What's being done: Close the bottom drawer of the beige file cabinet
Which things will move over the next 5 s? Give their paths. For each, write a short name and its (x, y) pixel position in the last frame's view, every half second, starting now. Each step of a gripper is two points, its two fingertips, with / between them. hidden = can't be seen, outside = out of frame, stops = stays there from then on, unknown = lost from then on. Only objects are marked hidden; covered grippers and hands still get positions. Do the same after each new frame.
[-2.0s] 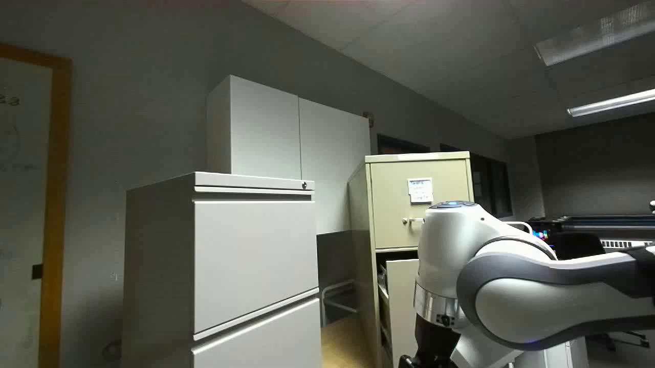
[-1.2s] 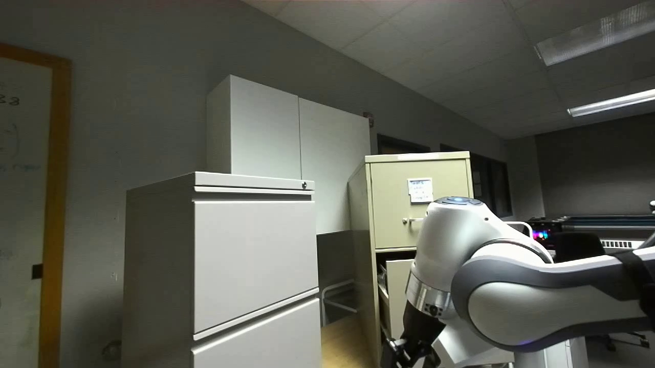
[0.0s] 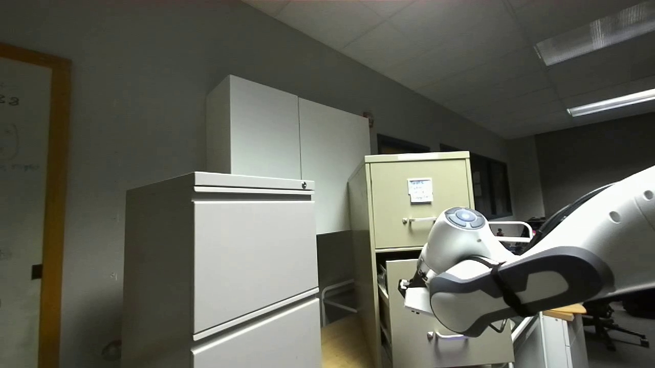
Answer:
beige file cabinet drawer: (446, 311) (446, 311) (445, 310) (439, 304) (436, 301) stops
gripper: (419, 311)/(416, 310) (415, 315)/(413, 314) (406, 351)/(404, 350) (397, 354)/(396, 352) (394, 347)/(392, 346) (393, 347)/(392, 346) (392, 348)/(390, 346) (368, 302)/(367, 301) (375, 298)/(373, 297) (390, 321)/(388, 320) (412, 312)/(411, 310)

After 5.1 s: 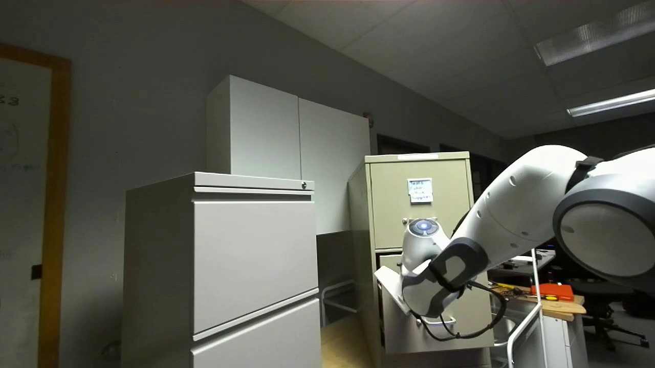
gripper: (414, 308)/(412, 305) (401, 324)/(399, 322) (387, 350)/(385, 347) (386, 349)/(385, 346) (381, 328)/(379, 326) (381, 311)/(379, 309) (383, 298)/(381, 295) (407, 293)/(405, 290) (433, 297)/(431, 294) (423, 324)/(421, 322) (416, 324)/(415, 322)

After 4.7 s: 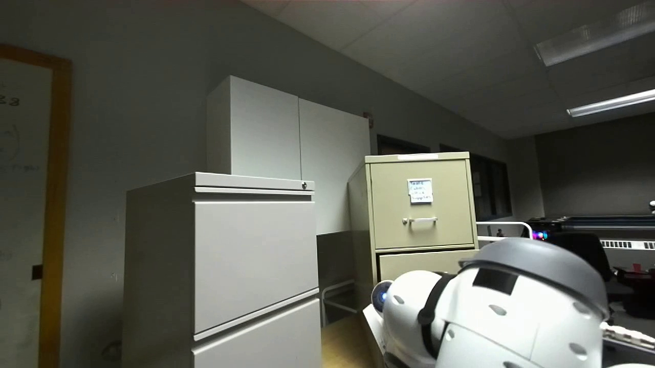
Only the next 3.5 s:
gripper: (417, 325)/(416, 322) (415, 322)/(414, 320) (414, 319)/(413, 318) (410, 313)/(409, 311) (404, 305)/(403, 304) (400, 303)/(399, 302) (394, 304)/(393, 302) (390, 305)/(389, 304)

